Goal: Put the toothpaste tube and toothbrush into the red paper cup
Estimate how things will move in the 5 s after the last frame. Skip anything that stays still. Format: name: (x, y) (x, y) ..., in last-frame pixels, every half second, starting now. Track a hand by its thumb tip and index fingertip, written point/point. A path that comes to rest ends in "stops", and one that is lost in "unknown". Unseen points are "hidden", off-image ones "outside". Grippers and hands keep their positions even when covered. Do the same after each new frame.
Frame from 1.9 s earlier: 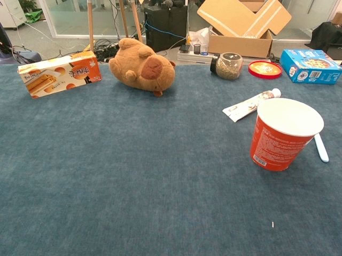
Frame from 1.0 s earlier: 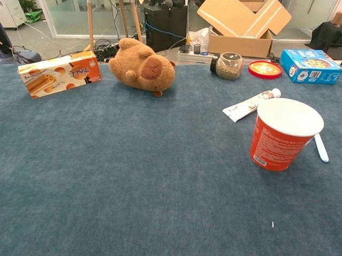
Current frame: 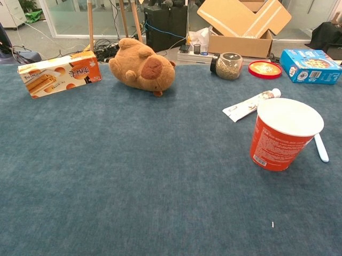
five-fingered robot hand: outside (308, 67)/(290, 49) (286, 83)/(269, 67) (268, 101)/(252, 83) (260, 111)/(242, 95) (259, 112)/(240, 98) (262, 112)/(242, 96) (267, 113)/(246, 96) (265, 114)/(241, 99) (257, 114)/(235, 102) (253, 114)/(236, 103)

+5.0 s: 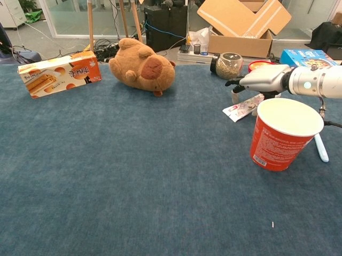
white toothpaste tube: (251, 105) (251, 106) (252, 107) (252, 106) (252, 102) (254, 90) (255, 81) (259, 67) (263, 46) (272, 26) (296, 26)
five-fingered robot hand: (253, 114)/(236, 103) (251, 114)/(237, 104) (252, 114)/(239, 105) (251, 113)/(239, 103) (251, 108)/(239, 98) (255, 95)/(243, 83) (257, 83)/(247, 70) (264, 69)/(255, 56) (271, 47)/(262, 32) (288, 19)/(277, 8) (321, 10)/(305, 0)

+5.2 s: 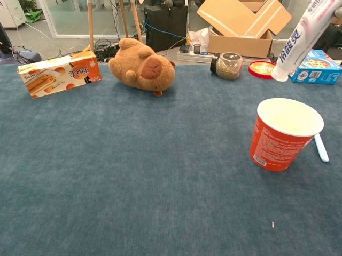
white toothpaste tube: (308, 30) (324, 60) (328, 77) (319, 89) (307, 102) (298, 111) (289, 117) (283, 119) (281, 120) (278, 121) (269, 122)
five-fingered robot hand: (335, 13)/(317, 0) (341, 49)/(329, 30) (341, 74)/(324, 59) (335, 87)/(310, 78) (323, 100)/(299, 91) (310, 111)/(289, 102) (300, 117)/(280, 107) (292, 120)/(274, 109) (290, 122)/(272, 110) (289, 124)/(270, 111) (290, 125)/(268, 112)

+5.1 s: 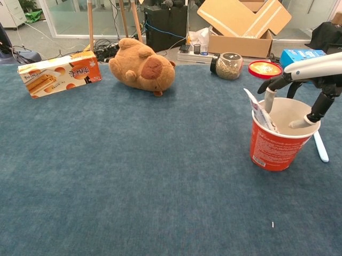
five-fingered robot hand: (290, 125)/(267, 112) (299, 122)/(276, 109) (329, 90)/(301, 76) outside outside outside (341, 149)/(331, 108) (341, 151)/(315, 107) (337, 153)/(302, 109) (326, 153)/(294, 110) (318, 150)/(286, 107)

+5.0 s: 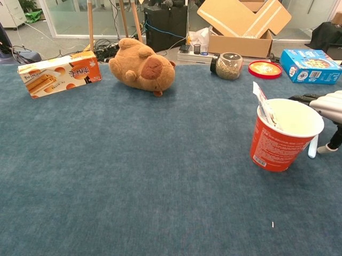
light blue toothbrush: (315, 136) (316, 134) (317, 133) (317, 133) (317, 133) (317, 133) (317, 133) (317, 134) (318, 133) (319, 118) (320, 92)
five-fingered robot hand: (318, 150)/(286, 107) (305, 145)/(269, 101) (310, 140)/(283, 106) (313, 142)/(293, 115) (309, 144)/(295, 122) (306, 144)/(300, 127) (306, 144)/(303, 130) (305, 144)/(304, 132) (306, 142)/(303, 130) (306, 123)/(301, 111) (305, 93)/(302, 84)

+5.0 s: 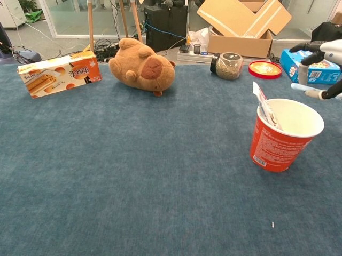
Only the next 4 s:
light blue toothbrush: (320, 92) (315, 56) (302, 52) (296, 61) (297, 83) (292, 102) (301, 134) stops
five-fingered robot hand: (305, 93)/(302, 84) (305, 55)/(303, 45) (300, 43)/(294, 37) (299, 51)/(289, 46) (300, 73)/(291, 68) (300, 90)/(292, 82) (307, 92)/(297, 80) (331, 90)/(316, 73) outside

